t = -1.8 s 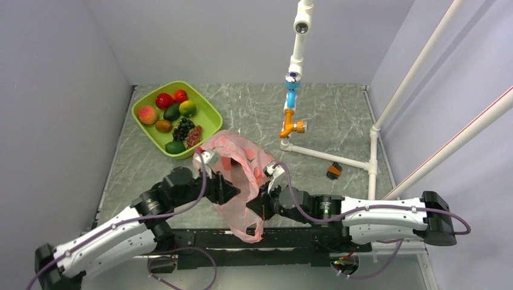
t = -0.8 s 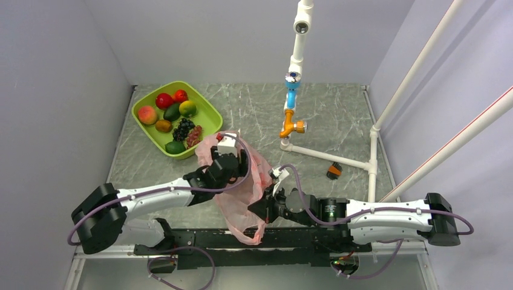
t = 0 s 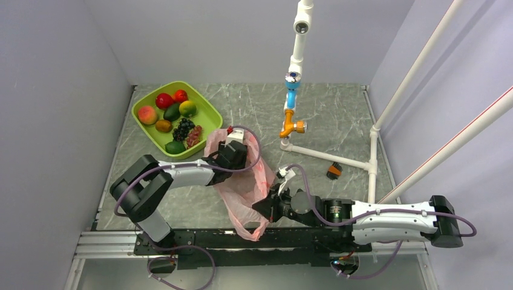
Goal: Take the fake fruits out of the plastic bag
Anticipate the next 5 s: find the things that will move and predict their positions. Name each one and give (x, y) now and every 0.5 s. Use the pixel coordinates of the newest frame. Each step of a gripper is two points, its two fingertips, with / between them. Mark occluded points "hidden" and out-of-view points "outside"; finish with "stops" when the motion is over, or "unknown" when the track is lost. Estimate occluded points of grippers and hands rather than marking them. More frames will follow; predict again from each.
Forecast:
dark purple round fruit: hidden hidden hidden hidden hidden (241, 165) (241, 177) (241, 186) hidden hidden hidden
robot's left gripper: (228, 157)/(241, 159) (235, 154)/(240, 155) (236, 168)/(241, 170) (240, 170)/(252, 173) (237, 154)/(254, 158) (230, 143)/(248, 147) (231, 157)/(249, 162) (237, 163)/(243, 165) (233, 160)/(248, 165) (228, 170)/(245, 177) (229, 175)/(242, 180)
robot's right gripper: (253, 205)/(253, 205) (257, 204)/(257, 204) (258, 205)/(258, 205) (251, 209)/(251, 209) (251, 209)/(251, 208) (249, 210)/(249, 210) (252, 210)/(253, 209) (259, 212)/(259, 212) stops

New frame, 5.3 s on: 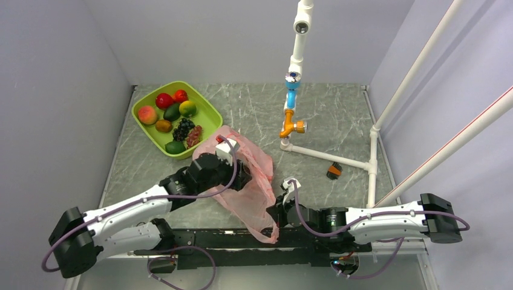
pink plastic bag: (240, 178) (241, 175) (243, 175) (247, 174) (252, 171) (258, 168) (273, 169) (286, 171) (298, 172) (305, 175) (309, 178)
robot's left gripper: (239, 170)/(251, 176) (203, 133)/(218, 135) (172, 104)/(187, 99) (178, 112)/(196, 107) (180, 113)/(198, 108) (192, 113)/(212, 115) (189, 112)/(210, 115) (188, 112)/(209, 114) (187, 110)/(208, 113) (175, 106)/(199, 112) (148, 109)/(178, 119)
robot's right gripper: (267, 208)/(267, 208) (269, 207)/(269, 206) (273, 206)/(273, 206) (277, 206)/(278, 206) (273, 205)/(274, 205) (289, 186)/(290, 186) (331, 161)/(331, 161) (337, 148)/(340, 150) (334, 135)/(358, 145) (343, 133)/(369, 140) (345, 141)/(373, 139)

